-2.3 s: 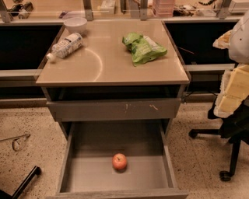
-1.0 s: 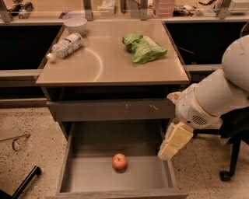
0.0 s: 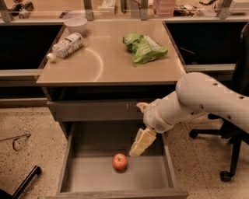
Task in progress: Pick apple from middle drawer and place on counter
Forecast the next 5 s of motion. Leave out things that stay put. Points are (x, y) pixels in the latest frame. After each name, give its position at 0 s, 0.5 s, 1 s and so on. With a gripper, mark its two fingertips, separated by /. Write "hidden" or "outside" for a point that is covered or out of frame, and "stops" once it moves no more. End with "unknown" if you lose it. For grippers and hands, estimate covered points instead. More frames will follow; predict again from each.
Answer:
robot gripper: (133, 155)/(137, 105) (122, 154)/(128, 109) (120, 156)/(127, 112) (113, 167)/(122, 127) (111, 169)/(121, 132) (110, 170)/(121, 133) (111, 176)/(123, 140) (109, 178)/(119, 143) (109, 179)/(119, 145) (109, 176)/(116, 149) (109, 175)/(114, 150)

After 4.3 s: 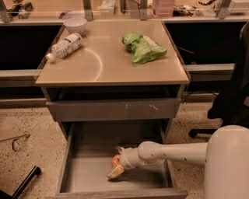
red apple: (119, 162) (118, 162) (118, 162) (118, 162) (117, 162) (105, 161) (101, 160) (99, 157) (94, 145) (84, 132) (79, 123)
robot gripper: (109, 177)/(117, 148) (109, 175)/(115, 150) (109, 175)/(114, 151) (109, 174)/(113, 152) (109, 171)/(112, 154) (96, 171)/(100, 153) (92, 171)/(96, 152) (91, 168)/(94, 148) (84, 157)/(88, 135) (74, 145)/(76, 121) (69, 137)/(72, 112)

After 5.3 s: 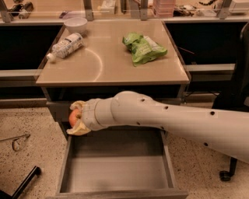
red apple: (79, 118) (75, 88) (73, 72) (72, 62) (70, 52) (83, 52) (99, 59) stops
robot gripper: (68, 132)/(71, 108) (64, 102)/(69, 75) (62, 86)/(67, 58) (61, 75)/(65, 49) (60, 65)/(63, 40) (73, 62)/(78, 39) (89, 66)/(96, 48) stops

